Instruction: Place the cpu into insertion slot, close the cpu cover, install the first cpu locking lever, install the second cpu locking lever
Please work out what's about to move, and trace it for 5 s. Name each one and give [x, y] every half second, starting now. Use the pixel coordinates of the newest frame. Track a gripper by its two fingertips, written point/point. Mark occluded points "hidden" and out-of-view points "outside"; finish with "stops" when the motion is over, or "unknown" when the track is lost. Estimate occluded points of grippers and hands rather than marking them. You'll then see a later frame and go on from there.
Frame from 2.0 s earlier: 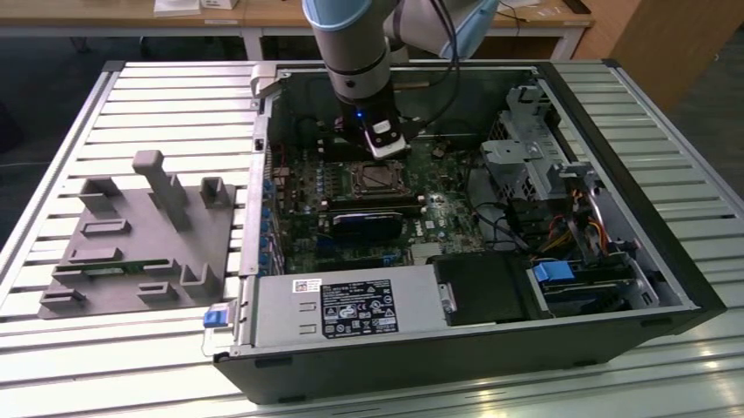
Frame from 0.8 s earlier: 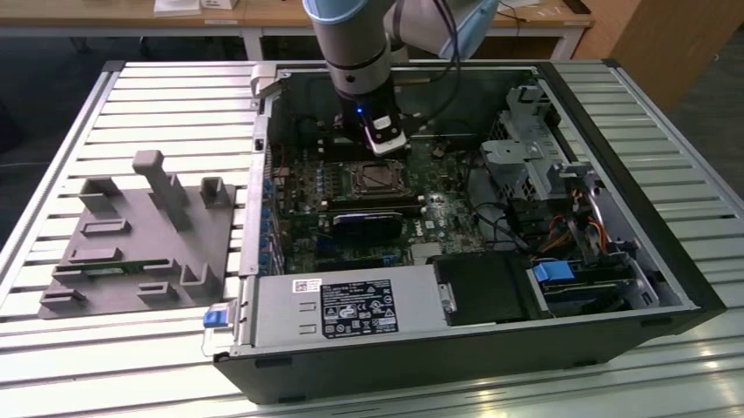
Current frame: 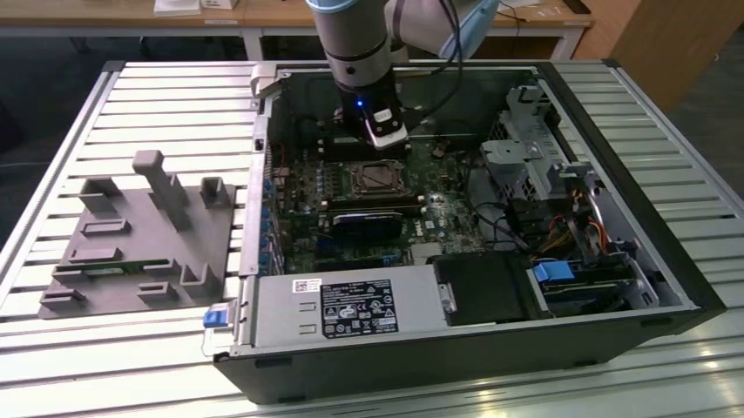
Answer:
gripper: [381, 156]/[381, 156] [381, 157]/[381, 156] [378, 159]/[378, 159] [375, 163]/[375, 163] [374, 166]/[374, 166] [375, 169]/[375, 169] stops

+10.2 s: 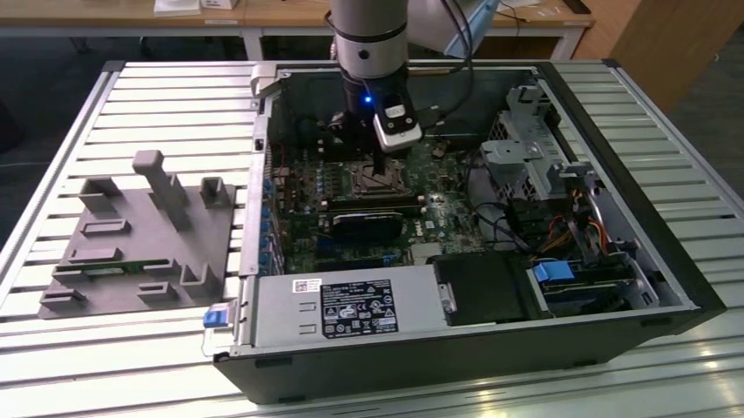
gripper: [380, 176]/[380, 176] [380, 179]/[380, 179] [381, 182]/[381, 182] [381, 186]/[381, 186] [381, 187]/[380, 187] [380, 188]/[380, 188] [380, 189]/[380, 189] [379, 192]/[378, 192] stops

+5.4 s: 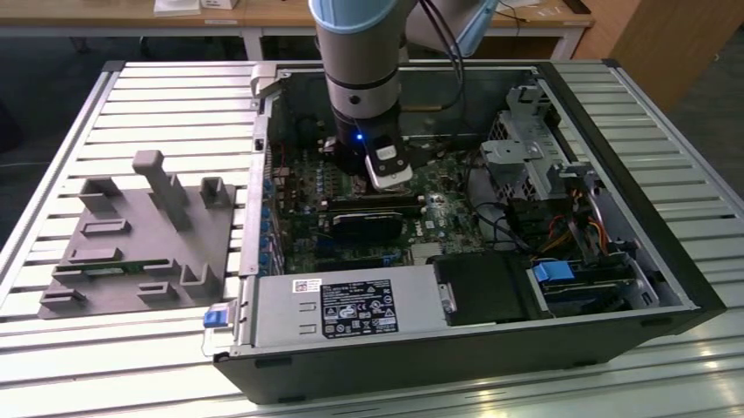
gripper: [373, 194]/[373, 194] [370, 194]/[370, 194] [369, 196]/[369, 196] [366, 195]/[366, 195] [365, 197]/[365, 197] [363, 197]/[363, 197] [359, 197]/[359, 197] [357, 198]/[356, 198] [355, 199]/[355, 199] stops

